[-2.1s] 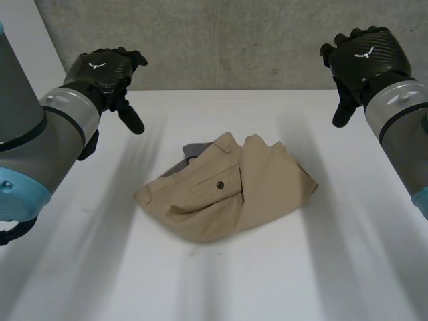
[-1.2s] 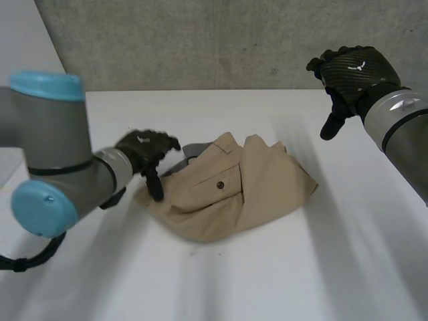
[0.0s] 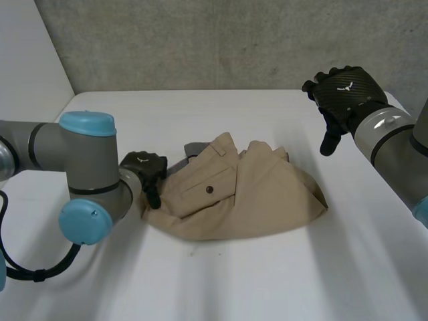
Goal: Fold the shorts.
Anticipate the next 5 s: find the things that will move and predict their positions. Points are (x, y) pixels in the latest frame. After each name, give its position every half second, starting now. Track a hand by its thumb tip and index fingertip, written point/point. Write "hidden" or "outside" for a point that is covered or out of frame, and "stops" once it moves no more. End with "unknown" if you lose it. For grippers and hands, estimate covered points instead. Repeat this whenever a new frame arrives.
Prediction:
khaki shorts: (233, 191) (233, 190) (147, 143) (133, 140) (203, 185) (217, 194) (219, 189) (232, 187) (252, 189) (272, 191) (272, 186)
left robot hand: (156, 205)/(163, 181) (153, 203)/(160, 186) (144, 112)/(144, 90) (165, 94)/(169, 51) (205, 152)/(222, 79) (155, 164)/(161, 104) (139, 177)/(142, 126) (146, 182)/(151, 133) (158, 186)/(167, 140) (170, 189)/(183, 146) (193, 171)/(204, 146)
right robot hand: (325, 152)/(305, 89) (327, 155)/(305, 92) (327, 151)/(305, 87) (329, 147)/(310, 83) (332, 147)/(316, 82) (255, 244)/(232, 176) (239, 264)/(216, 209) (271, 229)/(257, 188) (300, 205)/(289, 171) (329, 181)/(322, 154) (329, 164)/(314, 138)

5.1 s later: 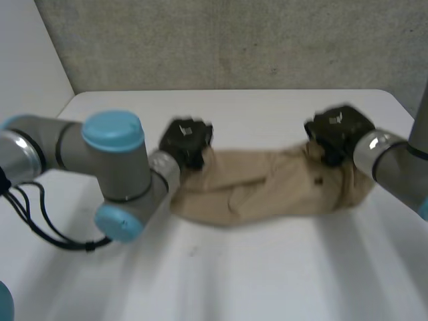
khaki shorts: (271, 185) (221, 27) (211, 177) (216, 187) (224, 199) (227, 202) (233, 206) (227, 112) (225, 122) (227, 172) (226, 174)
left robot hand: (199, 166)/(208, 145) (124, 47)/(124, 20) (117, 144)/(119, 129) (131, 140)/(136, 104) (163, 202)/(173, 147) (170, 223)/(182, 176) (166, 206)/(175, 180) (135, 87)/(140, 69) (127, 129)/(132, 109) (134, 208)/(140, 181) (135, 213)/(140, 182)
right robot hand: (328, 160)/(310, 135) (336, 48)/(332, 17) (300, 190)/(286, 160) (309, 178)/(299, 137) (307, 176)/(300, 130) (312, 190)/(298, 149) (329, 220)/(299, 185) (335, 105)/(319, 75) (320, 144)/(305, 112) (311, 222)/(289, 187) (315, 226)/(293, 190)

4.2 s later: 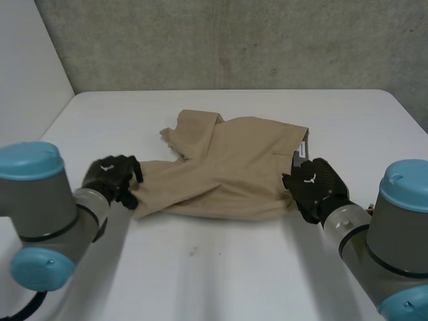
khaki shorts: (227, 171) (227, 172) (226, 174) (226, 176) (225, 177) stops
left robot hand: (134, 205)/(140, 181) (135, 210)/(140, 182) (135, 215)/(140, 183) (134, 221)/(142, 186) (132, 227)/(144, 191) (130, 229)/(146, 191) (130, 207)/(145, 172) (127, 220)/(142, 190) (127, 233)/(141, 207) (130, 229)/(143, 205) (133, 220)/(145, 202)
right robot hand: (309, 219)/(286, 185) (313, 223)/(290, 188) (317, 227)/(295, 192) (318, 230)/(296, 194) (318, 231)/(297, 195) (318, 232)/(297, 197) (317, 234)/(296, 199) (316, 237)/(294, 202) stops

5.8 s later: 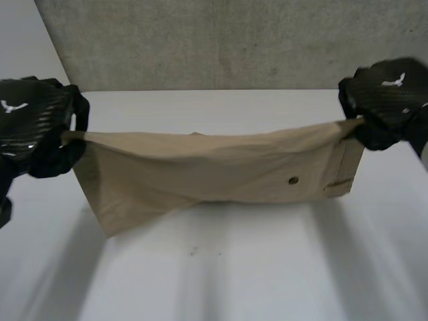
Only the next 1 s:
khaki shorts: (204, 171) (227, 211) (226, 203)
left robot hand: (79, 147)/(81, 130) (122, 198)/(126, 185) (127, 185)/(131, 170)
right robot hand: (360, 135)/(350, 116) (332, 210)/(313, 182) (321, 193)/(308, 169)

